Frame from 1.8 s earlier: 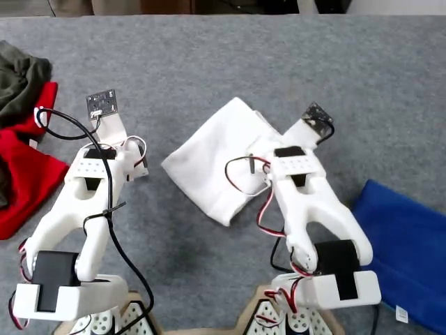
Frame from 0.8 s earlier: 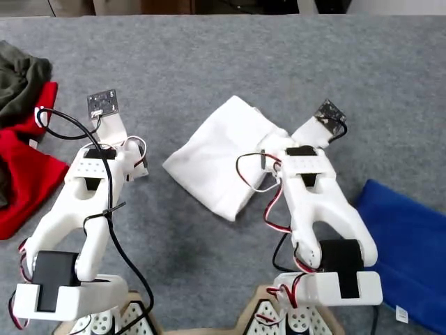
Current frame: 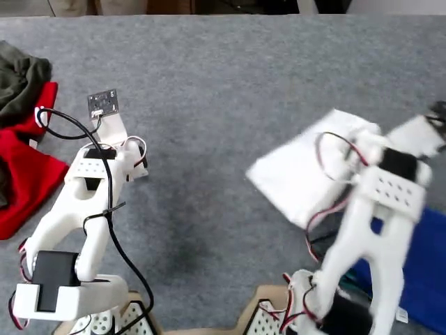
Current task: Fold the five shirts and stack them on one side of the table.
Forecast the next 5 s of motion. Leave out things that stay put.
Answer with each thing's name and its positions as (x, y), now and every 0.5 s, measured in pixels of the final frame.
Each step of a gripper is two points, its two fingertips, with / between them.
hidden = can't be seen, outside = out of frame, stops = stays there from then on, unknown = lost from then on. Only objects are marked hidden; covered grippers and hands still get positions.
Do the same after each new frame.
folded white shirt: (317, 170) (387, 223) (399, 244) (410, 264) (414, 272) stops
olive green shirt: (8, 112) (8, 112) (8, 112) (8, 112) (8, 112) (8, 112) (8, 112) (8, 112) (15, 106) (74, 114) (156, 143)
left gripper: (130, 166)/(143, 164) (130, 166)/(143, 164) (132, 166)/(144, 164) (133, 166)/(146, 165) (103, 170)/(114, 167) (51, 178)/(60, 170) (0, 185)/(6, 173) (0, 173)/(4, 167) (10, 128)/(13, 124) (90, 94)/(95, 92) (180, 127)/(195, 125)
right gripper: (364, 166)/(361, 160) (433, 225)/(433, 218) outside outside outside outside (352, 176)/(333, 166) (348, 182)/(330, 171) (346, 185)/(326, 175) stops

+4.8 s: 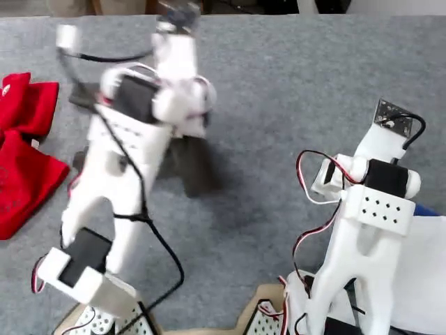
olive green shirt: (148, 138) (167, 151) (171, 154) (171, 154) (171, 154) (171, 154) (168, 152) (121, 150) (75, 144) (123, 128) (152, 128)
left gripper: (188, 129)/(194, 129) (168, 123)/(197, 119) (97, 161)/(121, 152) (79, 170)/(99, 158) (78, 168)/(95, 154) (77, 166)/(92, 150) (77, 164)/(83, 158) (68, 148)/(72, 143) outside (183, 17)/(190, 15) (218, 65)/(225, 65)
right gripper: (344, 185)/(325, 176) (344, 185)/(325, 176) (344, 185)/(325, 176) (344, 186)/(324, 177) (343, 188)/(324, 179) (343, 189)/(323, 180) (343, 190)/(323, 181) (342, 191)/(323, 181) (350, 193)/(331, 183) (369, 201)/(352, 188) (379, 204)/(365, 190)

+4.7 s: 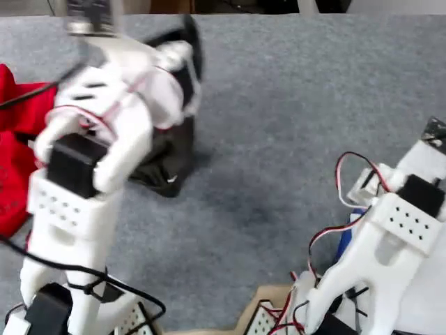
olive green shirt: (143, 122) (158, 132) (175, 147) (184, 157) stops
left gripper: (183, 17)/(190, 15) (241, 97)/(247, 98) (271, 169)/(276, 174) (220, 174)/(231, 177) (137, 155)/(154, 149) (95, 156)/(111, 144) stops
right gripper: (376, 204)/(361, 190) (381, 205)/(367, 191) (394, 211)/(381, 196) (395, 207)/(379, 196) (365, 194)/(345, 189) (312, 191)/(293, 188) (286, 196)/(269, 193) (277, 197)/(261, 193) (270, 199)/(259, 197) (269, 198)/(259, 195) (276, 190)/(256, 188)

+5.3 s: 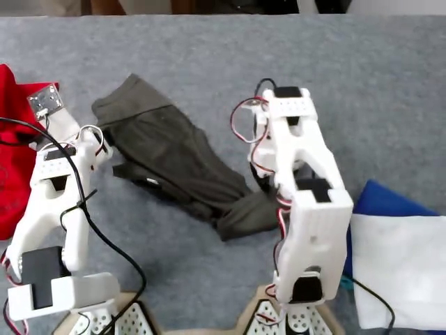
olive green shirt: (185, 160) (185, 160) (185, 160) (183, 160) (183, 155) (193, 133) (230, 113) (262, 112) (270, 115) (270, 118) (270, 119)
left gripper: (97, 156)/(111, 144) (97, 156)/(111, 144) (97, 156)/(111, 144) (97, 156)/(111, 144) (97, 156)/(111, 144) (96, 161)/(113, 150) (118, 175)/(144, 167) (179, 172)/(209, 166) (204, 168)/(228, 157) (214, 162)/(236, 148) (218, 160)/(240, 146)
right gripper: (284, 197)/(268, 195) (276, 200)/(262, 198) (269, 200)/(261, 199) (269, 193)/(264, 191) (279, 162)/(274, 161) (321, 83)/(314, 81) (364, 23)/(357, 21) (387, 16)/(380, 13) (395, 29)/(388, 26) (392, 37)/(385, 34) (392, 38)/(385, 36)

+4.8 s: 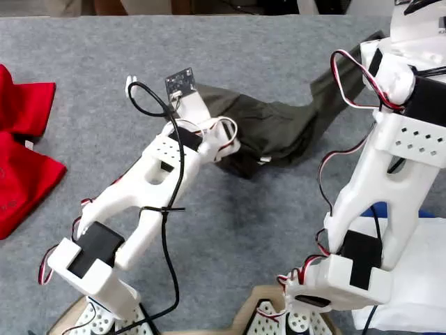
olive green shirt: (270, 119) (270, 119) (271, 119) (272, 120) (271, 117) (269, 101) (266, 86) (264, 93) (262, 134) (249, 131) (234, 110)
left gripper: (217, 158)/(240, 143) (218, 162)/(239, 150) (223, 167)/(241, 158) (236, 172)/(247, 168) (229, 161)/(234, 158) (174, 108)/(180, 106) (120, 56)/(127, 54) (83, 42)/(91, 39) (72, 86)/(82, 82) (82, 78)/(91, 75) (101, 54)/(108, 51)
right gripper: (391, 38)/(384, 36) (393, 38)/(386, 36) (395, 38)/(388, 36) (398, 38)/(391, 36) (398, 38)/(391, 36) outside outside outside outside outside (352, 15)/(345, 14)

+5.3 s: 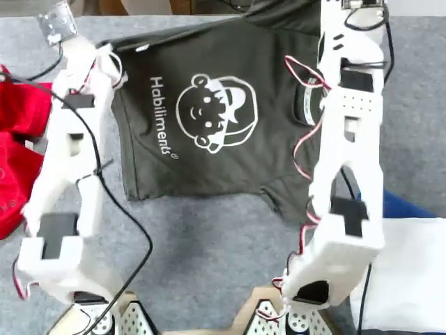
olive green shirt: (230, 108) (227, 100) (225, 96) (227, 109) (230, 128) (233, 135) (234, 139) (234, 142) (233, 144) stops
left gripper: (109, 54)/(114, 52) (113, 40)/(118, 37) (116, 33)/(121, 30) (120, 60)/(125, 58) (128, 99)/(133, 97) (132, 114)/(138, 112) (132, 143)/(137, 142) (130, 161)/(135, 161) (126, 164)/(132, 163) (125, 167)/(134, 167) (124, 170)/(139, 172)
right gripper: (333, 21)/(327, 21) (325, 16)/(319, 16) (319, 13)/(313, 14) (321, 27)/(315, 27) (324, 55)/(318, 54) (335, 66)/(329, 64) (341, 97)/(335, 95) (346, 126)/(337, 124) (349, 152)/(334, 152) (352, 162)/(335, 163) (355, 168)/(337, 169)

